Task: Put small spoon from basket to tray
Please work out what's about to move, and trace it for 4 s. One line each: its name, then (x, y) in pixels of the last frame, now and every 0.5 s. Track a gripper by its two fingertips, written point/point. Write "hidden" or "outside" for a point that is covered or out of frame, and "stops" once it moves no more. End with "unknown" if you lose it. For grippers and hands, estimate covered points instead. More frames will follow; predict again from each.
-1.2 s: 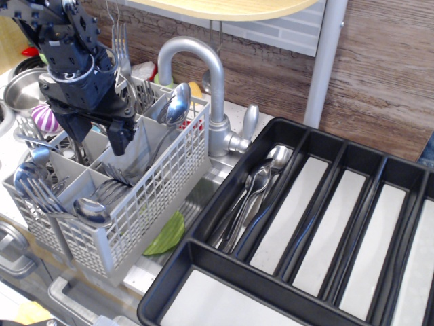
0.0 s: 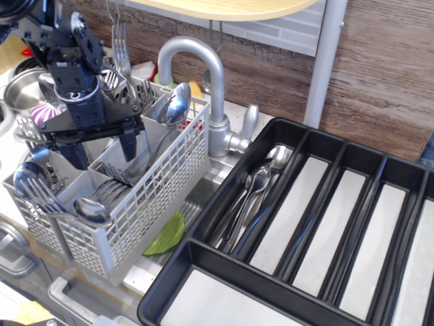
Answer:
small silver spoon: hidden hidden hidden hidden (125, 163) (136, 112) (176, 109) (196, 152) (208, 177)
black robot gripper: (83, 170)/(130, 161) (94, 173)/(124, 167) (104, 175)/(118, 173) (103, 168)/(110, 167) (97, 139)/(105, 137) (105, 87)/(117, 85) (147, 82)/(159, 80) (171, 133)/(182, 131) (186, 164)/(195, 162)

